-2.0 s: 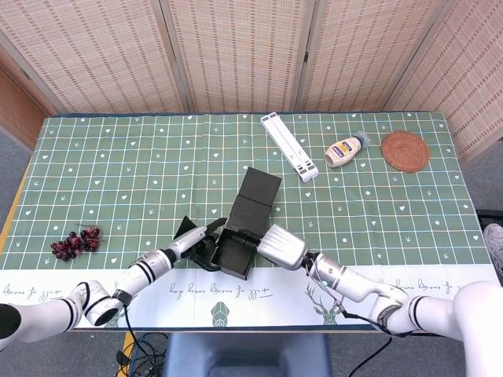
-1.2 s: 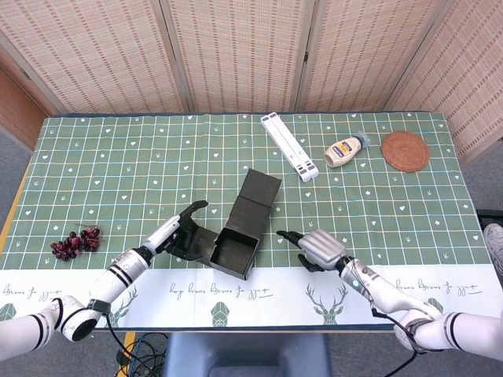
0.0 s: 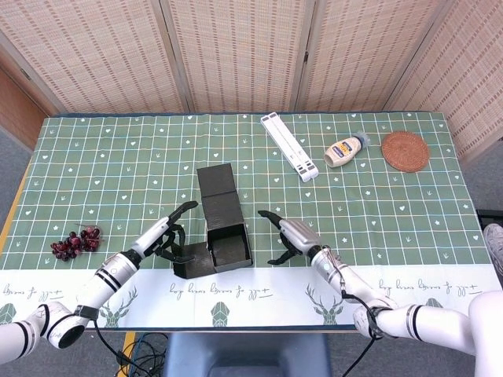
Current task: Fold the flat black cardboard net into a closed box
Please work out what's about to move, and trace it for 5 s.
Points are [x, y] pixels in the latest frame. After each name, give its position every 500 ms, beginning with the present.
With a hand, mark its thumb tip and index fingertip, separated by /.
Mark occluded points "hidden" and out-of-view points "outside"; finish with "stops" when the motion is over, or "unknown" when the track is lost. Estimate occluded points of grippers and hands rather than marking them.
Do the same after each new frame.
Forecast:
black cardboard box: [219, 225] [219, 225] [217, 223] [215, 217] [247, 192] [267, 185] [259, 196] [251, 199] [247, 202] stops
left robot hand: [194, 258]/[197, 203] [190, 258]/[194, 203] [184, 254]/[185, 199] [173, 246]/[171, 189] [156, 230]/[143, 174] [153, 218]/[138, 166] [188, 222]/[181, 171] [202, 233]/[203, 177] [215, 234]/[215, 181] [220, 237]/[230, 194] [227, 242]/[242, 206]
right robot hand: [268, 262]/[258, 212] [254, 265]/[251, 217] [242, 263]/[243, 217] [237, 256]/[244, 214] [259, 232]/[277, 193] [274, 229]/[296, 192] [269, 239]/[287, 199] [260, 243]/[278, 203] [254, 249]/[271, 206] [252, 250]/[268, 208] [253, 251]/[267, 210]

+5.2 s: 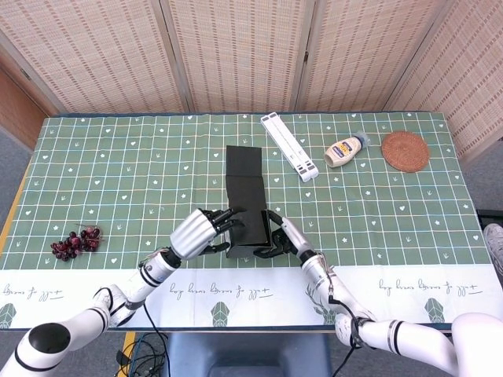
black cardboard box: [247, 204] [243, 209] [241, 212] [241, 214] [240, 215] [239, 217] stops
left robot hand: [229, 244]/[246, 210] [230, 250]/[247, 220] [226, 252]/[241, 224] [226, 256]/[240, 228] [228, 259]/[244, 231] [229, 262]/[244, 237] [231, 264]/[245, 243] [232, 265]/[246, 247] stops
right robot hand: [254, 252]/[266, 210] [254, 255]/[263, 214] [252, 258]/[262, 218] [253, 259]/[261, 218] [253, 262]/[261, 220] [254, 263]/[260, 221] stops

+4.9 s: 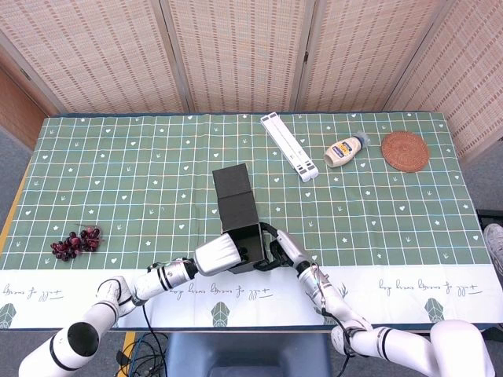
black cardboard box: [238, 219] [240, 218] [245, 214] [249, 209] stops
left robot hand: [233, 265]/[247, 250] [231, 265]/[246, 247] [227, 263]/[247, 236] [219, 257]/[244, 221] [202, 255]/[220, 210] [195, 262]/[206, 210] [197, 270]/[203, 213] [209, 265]/[212, 213] [224, 259]/[225, 210] [233, 259]/[229, 213] [237, 256]/[230, 212]
right robot hand: [254, 265]/[259, 224] [255, 264]/[261, 223] [257, 261]/[264, 219] [259, 255]/[268, 214] [257, 251]/[266, 209] [260, 258]/[266, 212] [277, 259]/[280, 207] [295, 232]/[305, 174] [299, 234]/[310, 177] [306, 234]/[317, 179] [310, 235]/[322, 181]

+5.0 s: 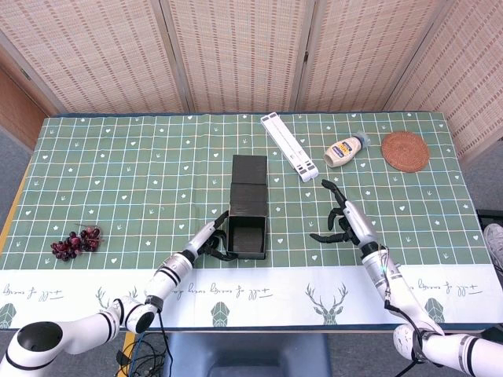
black cardboard box: [248, 209] [246, 210] [254, 225] [257, 240] [248, 249] [240, 240] [234, 237] [233, 238] [233, 239] [233, 236] [233, 230]
left robot hand: [237, 256]/[230, 212] [235, 258]/[227, 218] [234, 277]/[232, 232] [240, 282]/[238, 236] [236, 271]/[237, 227] [223, 257]/[224, 214] [216, 254]/[217, 206] [213, 253]/[210, 204] [196, 258]/[192, 207] [177, 258]/[174, 206] [170, 253]/[165, 201]
right robot hand: [310, 235]/[322, 181] [308, 238]/[320, 189] [283, 231]/[292, 183] [272, 224]/[266, 175] [250, 231]/[252, 176] [242, 242]/[237, 186] [243, 245]/[229, 192] [244, 250]/[224, 201] [248, 258]/[222, 214] [248, 253]/[225, 215] [249, 249]/[229, 219]

